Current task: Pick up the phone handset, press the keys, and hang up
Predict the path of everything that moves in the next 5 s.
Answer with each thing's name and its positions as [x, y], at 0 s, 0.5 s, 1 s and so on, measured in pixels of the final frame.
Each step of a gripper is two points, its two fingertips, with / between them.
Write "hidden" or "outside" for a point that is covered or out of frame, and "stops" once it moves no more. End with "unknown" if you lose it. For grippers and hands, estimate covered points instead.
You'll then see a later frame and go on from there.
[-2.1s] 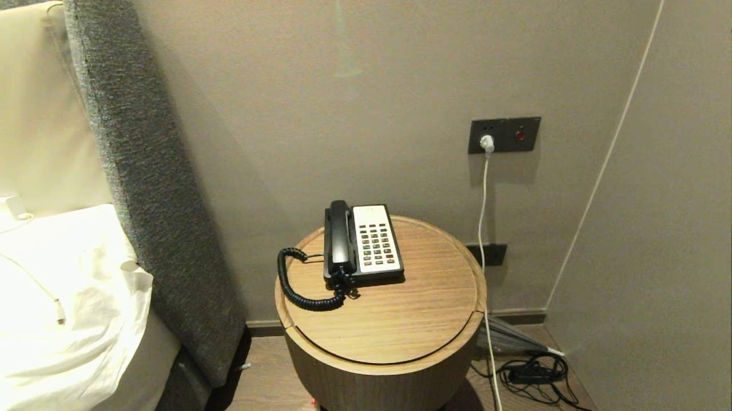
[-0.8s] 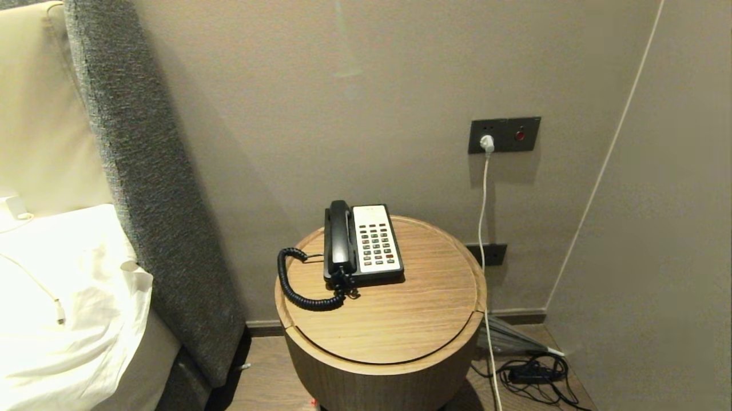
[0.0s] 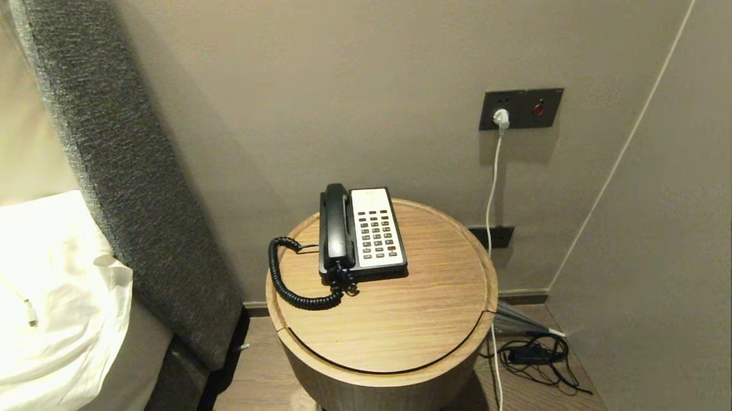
black phone handset: [336, 226] [334, 216] [331, 211] stops
robot's left gripper: outside outside outside outside outside outside [156, 157]/[158, 157] [276, 171]/[279, 171] [311, 184]/[313, 185] [309, 180]/[312, 181] [313, 178]/[347, 187]

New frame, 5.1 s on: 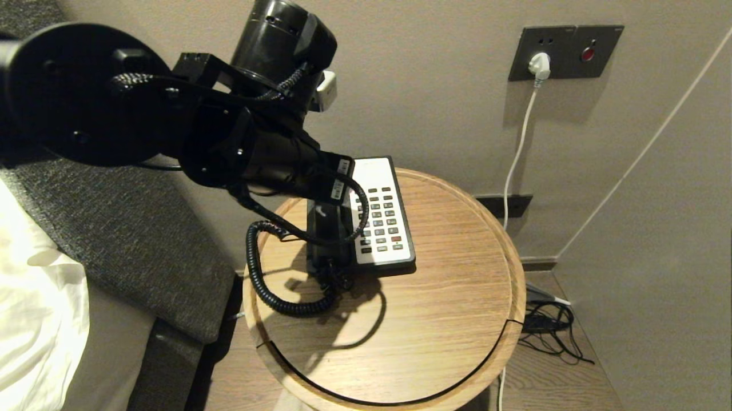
black phone handset: [331, 210] [331, 210] [331, 210] [331, 210] [331, 210] [331, 210] [329, 211] [327, 211] [321, 208] [301, 199] [265, 182]
robot's left gripper: [310, 178]/[352, 187] [282, 199]/[344, 203] [290, 209]/[356, 200] [288, 209]/[354, 200] [293, 204]/[358, 195] [302, 206]/[355, 201] [317, 206]/[340, 204] [317, 207]/[342, 205] [310, 204]/[335, 202] [295, 198]/[321, 195] [262, 182]/[292, 176]

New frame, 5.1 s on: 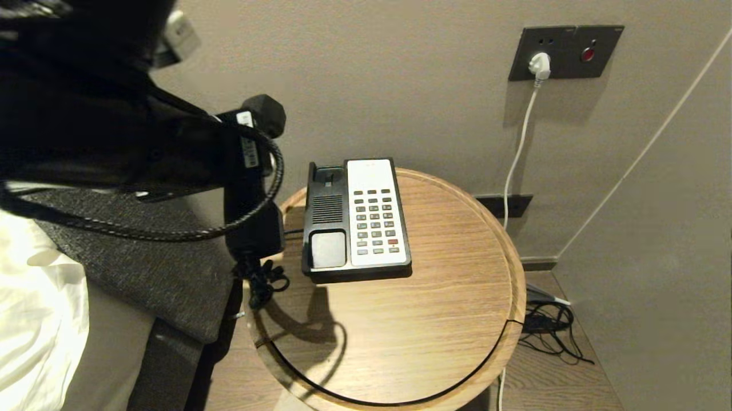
black phone handset: [255, 178] [127, 132] hidden hidden hidden hidden hidden hidden hidden hidden hidden
robot's left gripper: [245, 175]/[276, 167] [129, 121]/[148, 86] outside outside outside outside outside outside outside outside outside
robot's right gripper: outside outside outside outside outside outside outside [701, 135]/[701, 137] [464, 176]/[465, 177] [394, 180]/[395, 181] [378, 197]/[380, 197]

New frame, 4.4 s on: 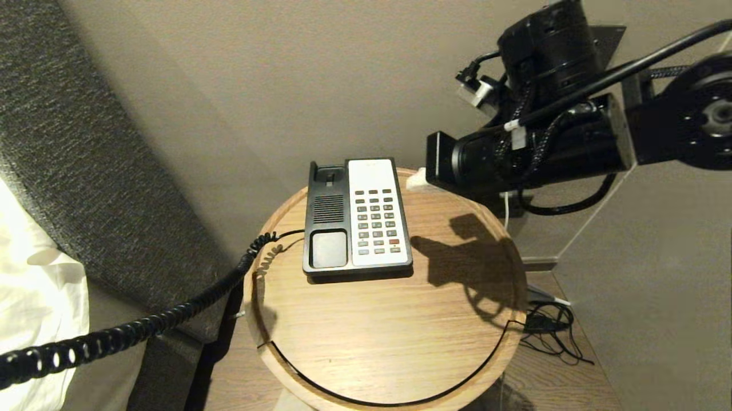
robot's right gripper: [405, 176]/[407, 177] [379, 198]/[380, 198] [378, 197]/[379, 198] [386, 193]/[387, 194] [385, 195]/[387, 195] [386, 200]/[387, 200] [387, 188]/[389, 189] [379, 200]/[380, 200] [379, 200]/[380, 201] [383, 200]/[385, 200] [385, 207]/[386, 207]

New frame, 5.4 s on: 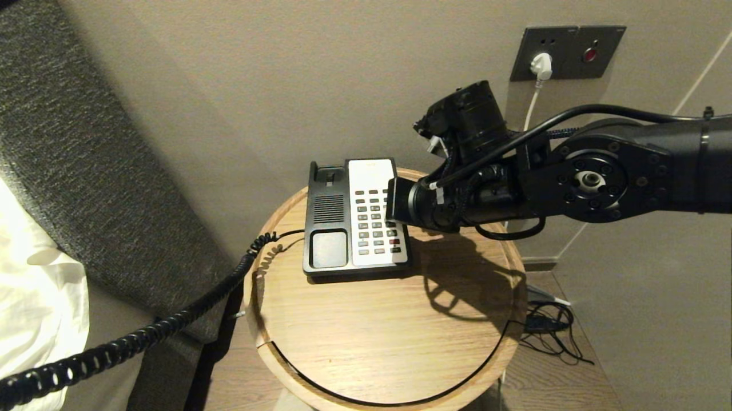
robot's right gripper: [386, 208]/[387, 209] [389, 207]/[390, 208] [387, 209]/[389, 210] [385, 212]/[386, 212] [384, 214]/[385, 214] [385, 216]/[386, 216] [387, 207]/[388, 207] [389, 229]/[391, 229] [388, 233]/[389, 233] stops

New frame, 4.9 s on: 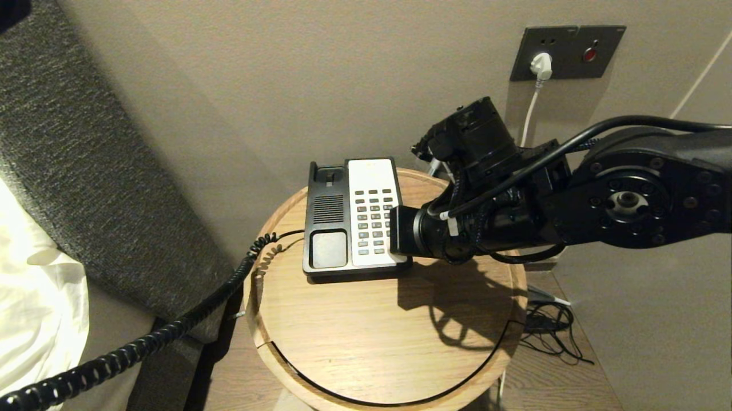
black phone handset: hidden hidden hidden hidden [60, 174] [170, 171] [254, 167] [296, 173] [312, 193] [313, 203] [312, 205]
robot's left gripper: outside outside outside outside [97, 159]/[100, 127] [207, 172]/[239, 166] [246, 160]/[279, 160] [284, 167]/[316, 166] [311, 192]/[340, 190] [299, 196]/[327, 195] [304, 201]/[331, 199]
robot's right gripper: [387, 237]/[388, 237] [387, 240]/[389, 240] [390, 232]/[392, 232] [402, 220]/[403, 221] [466, 180]/[468, 181] [550, 157]/[552, 158] [584, 146]/[586, 147] [609, 157]/[611, 158] [617, 163]/[618, 164] [622, 172]/[624, 173] [630, 176]/[631, 177]

